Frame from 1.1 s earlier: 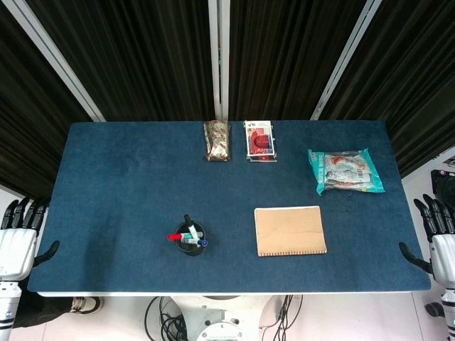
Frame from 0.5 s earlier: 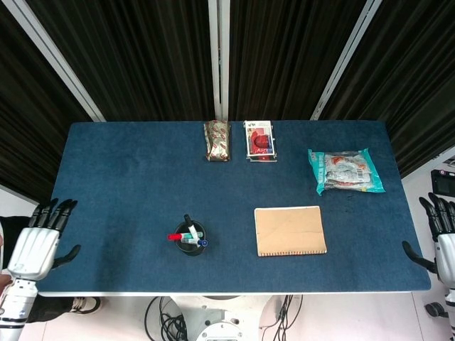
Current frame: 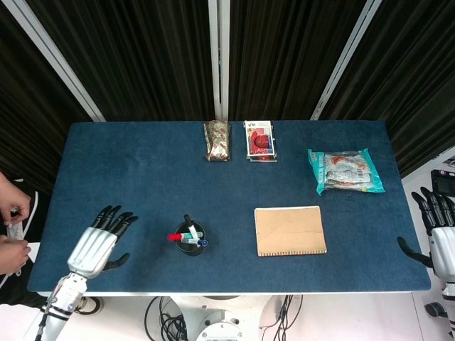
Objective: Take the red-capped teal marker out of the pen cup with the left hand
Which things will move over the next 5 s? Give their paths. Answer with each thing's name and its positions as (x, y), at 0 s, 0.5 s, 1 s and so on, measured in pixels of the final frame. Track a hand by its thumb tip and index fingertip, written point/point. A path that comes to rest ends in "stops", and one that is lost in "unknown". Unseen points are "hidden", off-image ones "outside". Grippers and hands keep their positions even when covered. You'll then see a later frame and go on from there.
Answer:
red-capped teal marker: (185, 236) (185, 236) (185, 236) (185, 236) (185, 235) (181, 232) (173, 228) (138, 207) (133, 209) (130, 221) (130, 223)
left hand: (128, 254)/(136, 217) (153, 247)/(161, 222) (165, 246)/(172, 226) (173, 243)/(177, 228) (177, 240)/(178, 229) (173, 238)/(174, 230) (163, 237)/(164, 229) (131, 217)/(128, 210) (130, 214)/(128, 200) (105, 228)/(103, 190) (74, 239)/(68, 198)
right hand: (399, 238)/(413, 193) (405, 240)/(420, 195) (405, 242)/(420, 196) (407, 243)/(422, 198) (408, 244)/(423, 198) (410, 244)/(426, 198) (411, 244)/(428, 198) (407, 244)/(423, 198) (406, 244)/(420, 198) (404, 243)/(419, 198) (401, 243)/(416, 198)

